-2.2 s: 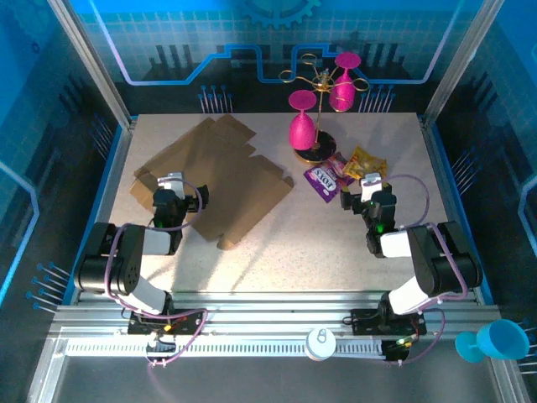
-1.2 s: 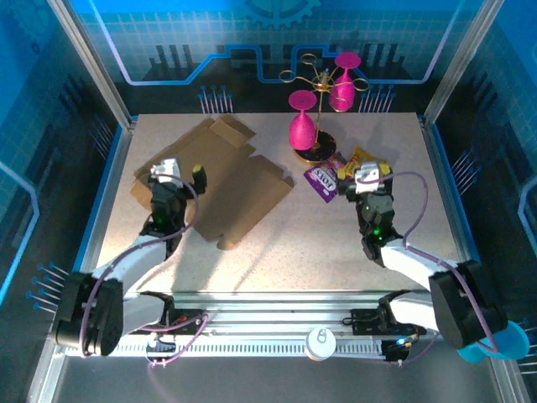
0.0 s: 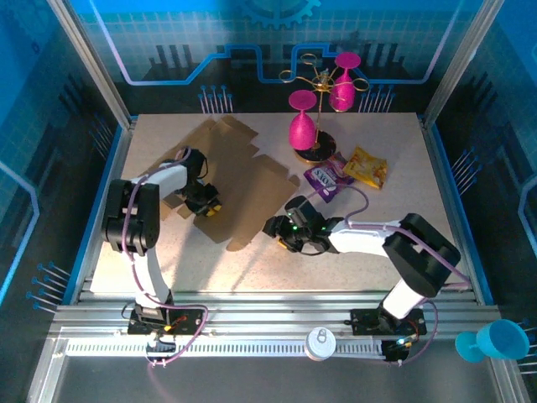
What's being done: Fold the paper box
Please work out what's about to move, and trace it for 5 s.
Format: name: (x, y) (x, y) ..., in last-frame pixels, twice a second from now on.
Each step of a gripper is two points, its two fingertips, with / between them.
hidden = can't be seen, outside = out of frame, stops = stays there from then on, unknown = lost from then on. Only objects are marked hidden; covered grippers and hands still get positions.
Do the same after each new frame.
brown cardboard box: (221, 182) (225, 183) (224, 183) (224, 183) (224, 182) (223, 181) (219, 171) (215, 158) (219, 154) (221, 146) (222, 142)
robot's left gripper: (214, 213)/(218, 210) (222, 214)/(224, 212) (213, 199)/(220, 193) (184, 203)/(191, 197) (185, 205)/(192, 200) (185, 204)/(192, 198) (176, 190)/(186, 180) (153, 182)/(162, 161) (152, 208)/(155, 179) (172, 219)/(158, 191) (164, 199)/(154, 186)
robot's right gripper: (266, 231)/(278, 240) (255, 232)/(266, 243) (255, 231)/(265, 242) (254, 230)/(264, 242) (253, 229)/(262, 240) (245, 219)/(250, 226) (242, 207)/(243, 208) (216, 173)/(216, 174) (211, 157)/(211, 157) (206, 138)/(206, 139) (211, 132)/(211, 132)

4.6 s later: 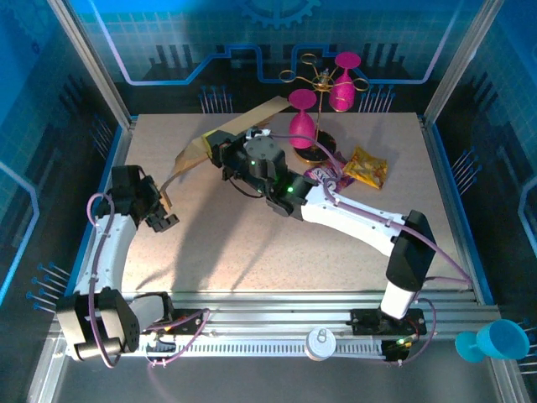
brown cardboard box: (222, 144) (222, 141) (213, 139) (179, 141) (175, 145) (208, 148) (222, 151) (227, 165) (222, 161) (219, 152) (220, 153)
robot's left gripper: (173, 215)/(157, 188) (159, 194)/(153, 187) (137, 159)/(137, 159) (116, 97)/(116, 96) (156, 79)/(156, 78) (180, 86)/(180, 86) (194, 89)/(194, 89) (197, 94)/(200, 87) (143, 125)/(135, 96) (151, 140)/(133, 111) (157, 136)/(140, 110)
robot's right gripper: (206, 137)/(206, 138) (212, 131)/(212, 132) (217, 130)/(217, 139) (239, 137)/(247, 156) (215, 131)/(234, 129) (196, 146)/(221, 132) (205, 153)/(222, 141) (227, 147)/(227, 147) (240, 146)/(241, 145) (248, 147)/(248, 146) (250, 148)/(250, 147)

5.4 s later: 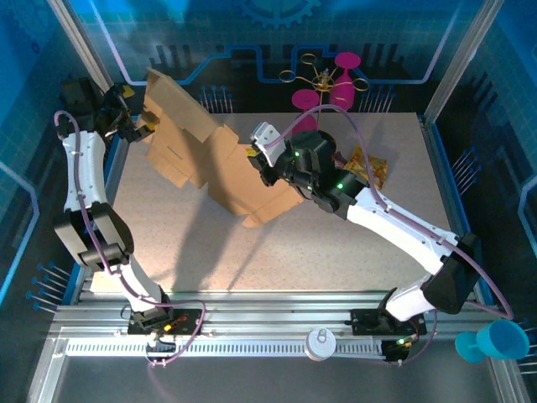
brown cardboard box: (220, 154) (219, 153) (229, 154) (231, 159) (221, 172) (221, 177) (220, 182) (221, 185) (227, 183) (233, 185) (238, 189)
robot's left gripper: (151, 124)/(134, 96) (158, 125)/(149, 108) (161, 124)/(160, 124) (162, 121)/(162, 120) (158, 123)/(158, 123) (168, 132)/(168, 132) (167, 136)/(167, 136) (166, 138)/(166, 137) (136, 138)/(139, 109) (130, 191)/(148, 174) (136, 185)/(147, 175)
robot's right gripper: (249, 151)/(250, 151) (250, 149)/(251, 148) (257, 148)/(258, 147) (270, 140)/(285, 149) (267, 131)/(274, 151) (230, 117)/(235, 135) (222, 121)/(226, 133) (225, 135)/(225, 135) (239, 132)/(239, 133) (246, 136)/(246, 136) (251, 136)/(251, 136)

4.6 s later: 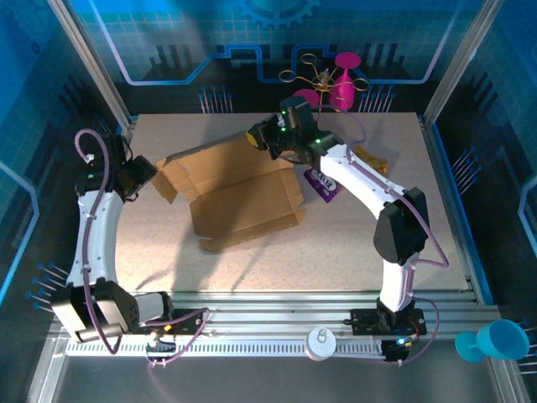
brown cardboard box: (234, 186) (239, 190) (240, 201) (244, 200) (244, 200) (243, 202) (242, 205) (242, 207) (249, 208) (253, 208) (255, 207)
robot's left gripper: (126, 190)/(146, 172) (140, 193)/(153, 181) (139, 189)/(150, 173) (176, 169)/(183, 151) (170, 158)/(179, 139) (180, 167)/(189, 151) (191, 164)/(195, 154) (195, 168)/(196, 168) (206, 167)/(206, 166) (210, 166)/(210, 166) (211, 167)/(211, 166)
robot's right gripper: (248, 136)/(248, 136) (251, 136)/(252, 136) (262, 151)/(262, 151) (263, 149)/(263, 149) (264, 149)/(264, 149) (264, 148)/(264, 149) (263, 146)/(263, 146) (268, 154)/(270, 164) (261, 157)/(261, 168) (259, 158)/(259, 164) (257, 154)/(257, 161)

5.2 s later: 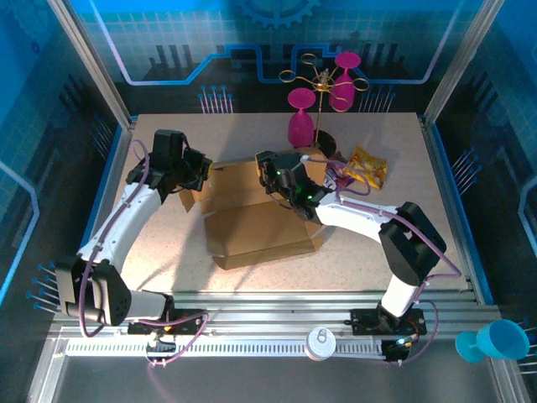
brown cardboard box: (255, 207) (255, 206) (265, 198) (272, 194) (275, 190) (278, 189) (280, 192) (282, 192) (283, 191) (283, 193) (284, 197)
robot's left gripper: (211, 167)/(211, 167) (211, 168)/(211, 166) (164, 165)/(167, 148) (204, 182)/(204, 180) (220, 182)/(220, 182) (223, 181)/(223, 174) (229, 190)/(230, 182) (235, 194)/(242, 185) (232, 200)/(245, 192) (227, 199)/(247, 191) (207, 206)/(223, 200)
robot's right gripper: (258, 157)/(259, 164) (259, 159)/(259, 160) (276, 151)/(276, 151) (285, 147)/(285, 147) (293, 143)/(293, 143) (296, 141)/(296, 142) (296, 142)/(295, 142) (297, 144)/(297, 144) (298, 143)/(298, 144) (297, 146)/(297, 146) (297, 150)/(297, 150)

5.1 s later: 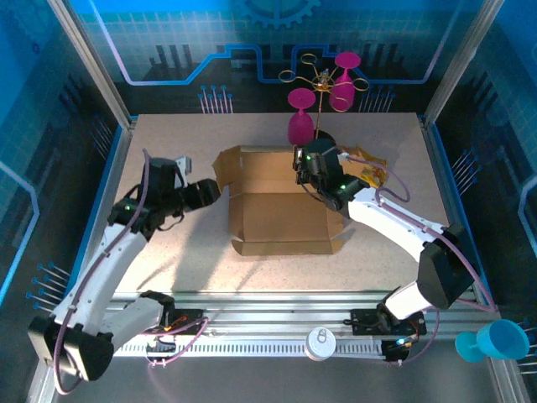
brown cardboard box: (284, 197) (283, 199) (281, 200) (276, 202) (268, 207) (267, 212) (268, 212) (270, 208) (269, 204) (268, 201) (268, 200)
robot's left gripper: (199, 196)/(217, 190) (201, 178)/(220, 178) (219, 178)/(220, 178) (207, 180)/(225, 174) (171, 184)/(184, 172) (174, 196)/(185, 187) (188, 202)/(194, 198) (194, 200)/(205, 195) (202, 199)/(214, 195) (208, 199)/(222, 198) (209, 201)/(224, 202)
robot's right gripper: (297, 150)/(297, 150) (294, 153)/(294, 153) (291, 155)/(291, 155) (286, 156)/(286, 156) (275, 164)/(275, 165) (267, 167)/(267, 167) (266, 166)/(266, 166) (263, 158)/(263, 158) stops

